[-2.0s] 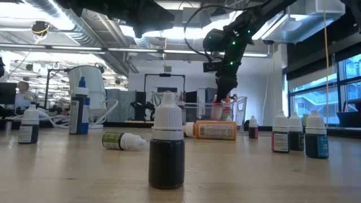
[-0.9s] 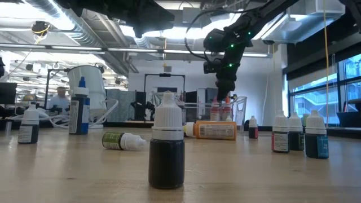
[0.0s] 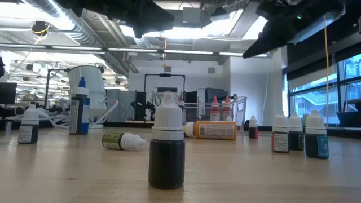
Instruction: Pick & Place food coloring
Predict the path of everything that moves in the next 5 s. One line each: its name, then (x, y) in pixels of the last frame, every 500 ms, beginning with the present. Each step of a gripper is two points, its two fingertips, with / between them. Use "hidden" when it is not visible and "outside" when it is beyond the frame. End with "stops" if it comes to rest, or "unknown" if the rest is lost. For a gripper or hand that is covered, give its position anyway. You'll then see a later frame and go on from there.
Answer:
tall blue food coloring bottle: (80, 109) (80, 109) (80, 109) (80, 109) (80, 109) (80, 109) (80, 109) (80, 109) (80, 109) (123, 91) (173, 64)
robot's left gripper: (173, 28)/(174, 22) (173, 28)/(173, 22) (122, 69)/(126, 63) (110, 76)/(114, 73) (96, 80)/(103, 75) (87, 86)/(95, 82) (79, 93)/(87, 90) (80, 93)/(85, 91) (80, 93)/(84, 91) (111, 85)/(114, 82) (167, 44)/(169, 39)
robot's right gripper: (244, 57)/(244, 57) (246, 57)/(245, 58) (246, 57)/(245, 58) (246, 57)/(245, 58) (246, 57)/(245, 58) (245, 61)/(244, 61) (244, 66)/(242, 65) stops

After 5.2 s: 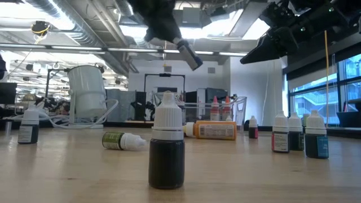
tall blue food coloring bottle: (188, 54) (191, 81) (188, 99) (186, 106) (185, 110) (185, 113) stops
robot's left gripper: (178, 43)/(180, 39) (191, 71)/(194, 69) (185, 94)/(188, 93) (184, 95)/(187, 95) (184, 95)/(187, 95) (185, 101)/(189, 101) (185, 101)/(188, 101) (185, 101)/(189, 101) (183, 98)/(187, 100) (187, 97)/(191, 99) (197, 63)/(201, 61)

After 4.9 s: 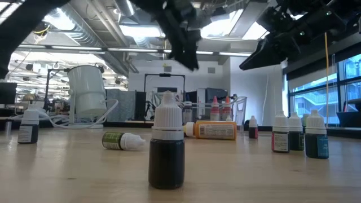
tall yellow food coloring bottle: (211, 130) (211, 130) (211, 130) (211, 130) (211, 130) (211, 129) (212, 116) (216, 84) (217, 67) (215, 41) (206, 28)
robot's left gripper: (194, 69)/(198, 67) (201, 50)/(205, 45) (197, 38)/(199, 32) (196, 40)/(198, 34) (195, 42)/(197, 36) (195, 43)/(197, 38) (194, 45)/(196, 40) (194, 44)/(196, 39) (194, 45)/(196, 40) (200, 33)/(202, 26) (210, 14)/(210, 5)
robot's right gripper: (242, 69)/(240, 68) (238, 60)/(234, 63) (229, 71)/(220, 75) (219, 97)/(214, 99) (215, 122)/(210, 122) (214, 136)/(210, 134) (213, 123)/(211, 122) (210, 75)/(209, 78) (212, 70)/(211, 73) (209, 41)/(208, 45) (200, 27)/(200, 30)

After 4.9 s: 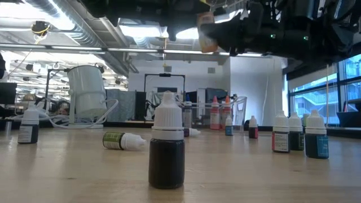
tall yellow food coloring bottle: (206, 29) (206, 26) (205, 35) (205, 48) (205, 69) (202, 90) (201, 105) stops
robot's left gripper: (209, 18)/(210, 9) (210, 14)/(210, 7) (208, 23)/(209, 18) (204, 28)/(207, 24) (207, 67)/(211, 65) (202, 87)/(207, 86) (201, 95)/(206, 95) stops
robot's right gripper: (200, 29)/(200, 32) (200, 28)/(200, 32) (198, 45)/(200, 51) (224, 32)/(227, 36) (235, 41)/(236, 43) (236, 46)/(236, 47) stops

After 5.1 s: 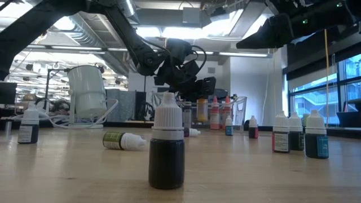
small red-labeled dropper bottle: (253, 128) (253, 128) (253, 128) (253, 128) (253, 128) (253, 128) (253, 128) (253, 128) (253, 128) (253, 128) (223, 89)
robot's left gripper: (202, 97)/(207, 96) (201, 97)/(207, 97) (200, 98)/(207, 97) (200, 84)/(207, 84) (211, 56)/(215, 52) (187, 31)/(186, 22) (186, 33)/(185, 25) stops
robot's right gripper: (236, 47)/(236, 47) (237, 47)/(236, 47) (237, 47)/(236, 47) (237, 47)/(236, 47) (239, 54)/(239, 55) (238, 51)/(239, 56) (241, 101)/(243, 101) (249, 122)/(248, 121) (251, 123)/(250, 122) (251, 123)/(250, 122) (221, 84)/(222, 84)

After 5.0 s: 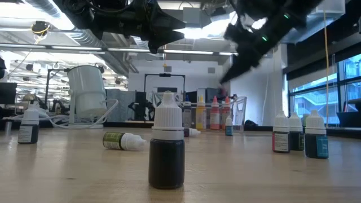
small red-labeled dropper bottle: (223, 89) (213, 101) (205, 111) (205, 113) (204, 110) (205, 111) (202, 118) (196, 127) stops
robot's right gripper: (221, 84)/(222, 84) (207, 79)/(208, 79) (203, 108)/(205, 107) (205, 109)/(207, 109) (202, 103)/(204, 103) (205, 106)/(207, 106) (206, 108)/(209, 108) (200, 92)/(201, 93) (219, 105)/(218, 107) (222, 109)/(220, 110) (229, 120)/(228, 118)

